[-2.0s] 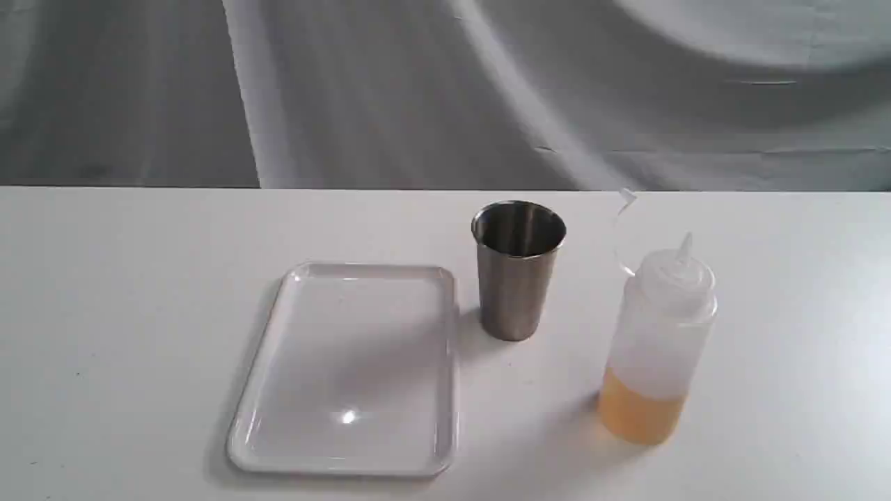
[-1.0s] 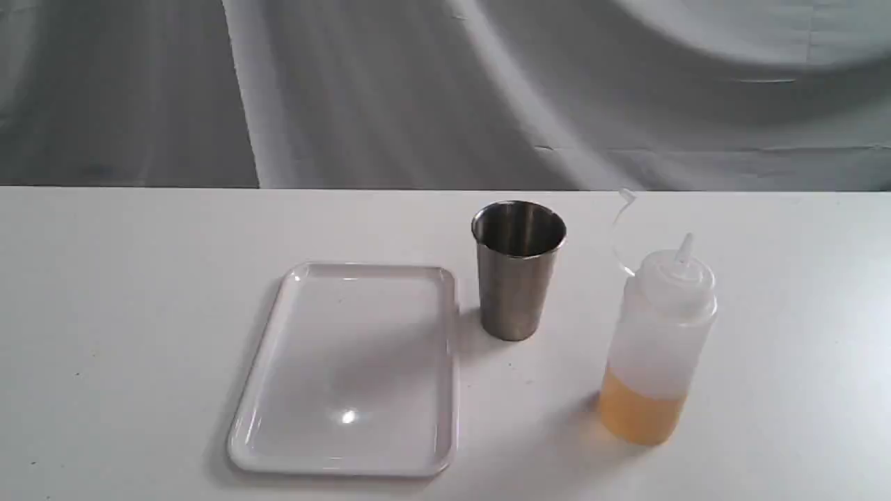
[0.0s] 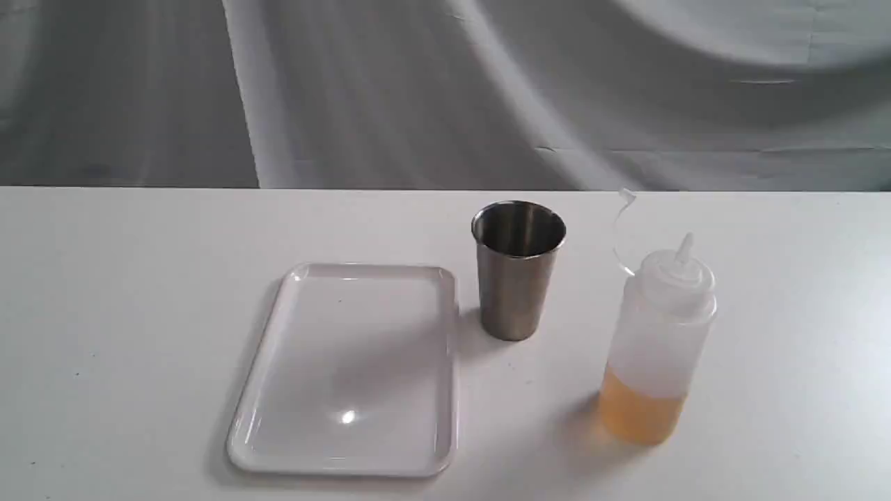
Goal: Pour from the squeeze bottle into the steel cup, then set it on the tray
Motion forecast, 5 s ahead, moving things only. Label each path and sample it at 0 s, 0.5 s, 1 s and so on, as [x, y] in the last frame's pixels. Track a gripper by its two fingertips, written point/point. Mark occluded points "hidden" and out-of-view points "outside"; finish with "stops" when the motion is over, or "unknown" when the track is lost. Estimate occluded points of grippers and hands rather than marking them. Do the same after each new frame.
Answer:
robot's right gripper: outside outside [729, 302]/[729, 302] [699, 357]/[699, 357] [681, 398]/[681, 398] [679, 412]/[679, 412] [670, 420]/[698, 413] [626, 429]/[740, 404] [633, 418]/[750, 399] [611, 387]/[723, 371] [594, 378]/[701, 365]

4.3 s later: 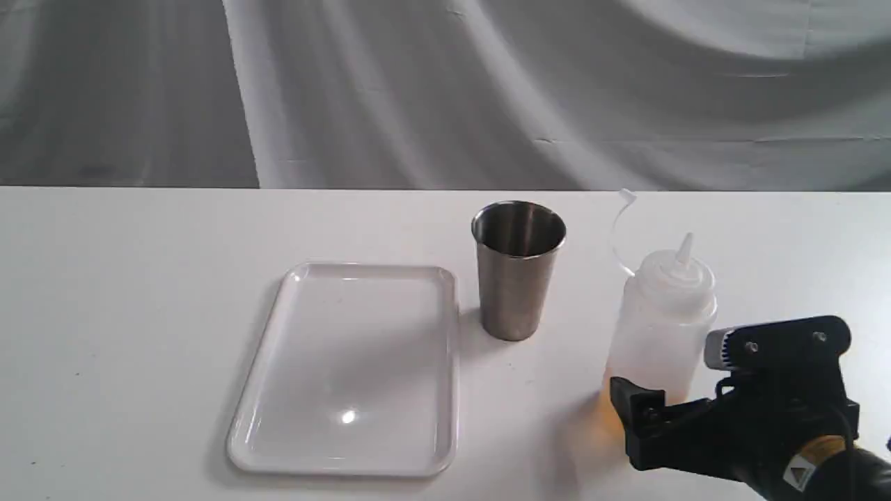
translucent squeeze bottle with amber liquid: [659, 345] [659, 344] [660, 343] [661, 342] [664, 324] [636, 218] [632, 110] [689, 97] [707, 115] [701, 142] [673, 174]
robot's right gripper: [620, 390]/[735, 372] [593, 384]/[701, 369] [596, 377]/[703, 365] [614, 369]/[687, 361] [616, 347]/[691, 340] [589, 266]/[664, 246] [591, 169]/[666, 133] [675, 145]/[751, 90] [687, 194]/[751, 134] [693, 197]/[750, 131] [669, 241]/[705, 173]

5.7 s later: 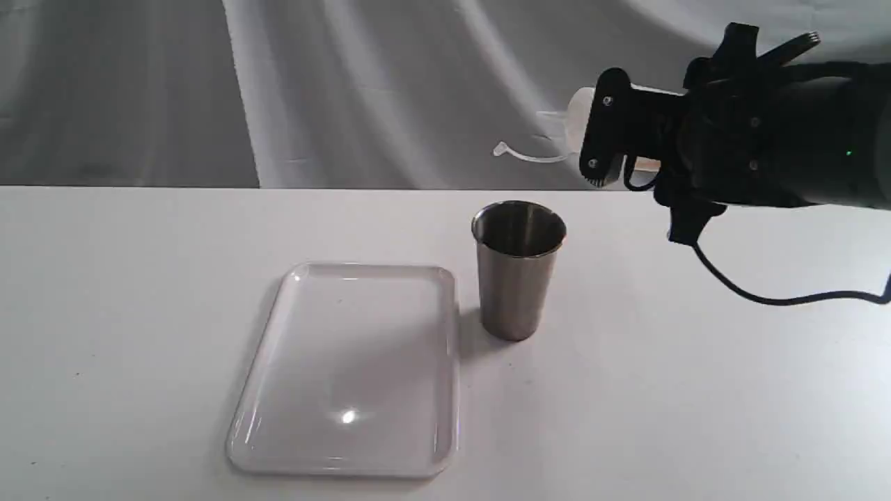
translucent squeeze bottle with amber liquid: [667, 143] [668, 150] [672, 146] [674, 136] [677, 129] [672, 111] [673, 100] [672, 95] [664, 100] [688, 88] [712, 75]
robot's right gripper: [687, 170]/[707, 94] [693, 176]/[697, 100] [702, 173]/[697, 98] [707, 159]/[696, 84] [714, 146]/[696, 73] [706, 126]/[686, 52] [711, 102]/[676, 34] [712, 101]/[671, 36] [697, 119]/[686, 42] [666, 165]/[729, 111] [670, 127]/[758, 115]

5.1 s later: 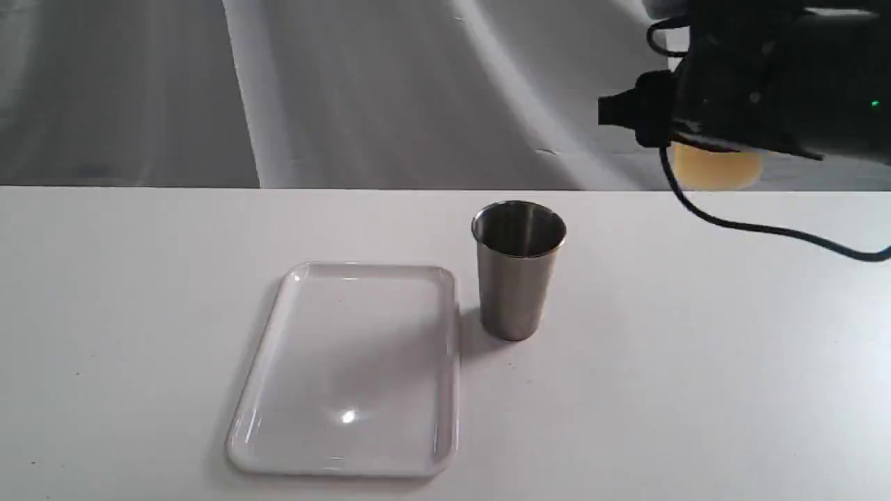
translucent squeeze bottle with amber liquid: [717, 72] [585, 0] [440, 0] [382, 19] [338, 81] [334, 162] [331, 244] [334, 293] [343, 296] [345, 299] [344, 304]
robot's right gripper: [669, 111]/[759, 105] [527, 14]/[611, 26] outside [320, 47]/[396, 5] [283, 147]/[356, 115] [290, 226]/[356, 194] [297, 308]/[356, 272] [307, 334]/[366, 296] [311, 331]/[370, 294] [318, 336]/[377, 300] [316, 346]/[375, 309]

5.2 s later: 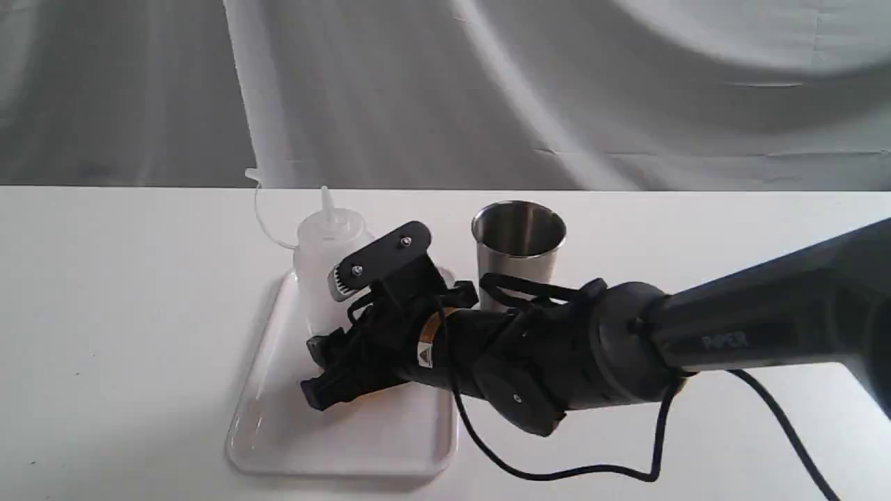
robot's right gripper: [316, 346]/[375, 309] [320, 352]/[379, 315] [316, 353]/[384, 312] [305, 348]/[388, 298] [299, 276]/[390, 227] [317, 192]/[426, 157] [448, 214]/[570, 165] [688, 343]/[749, 297] [763, 350]/[763, 350] [764, 378]/[764, 378] outside

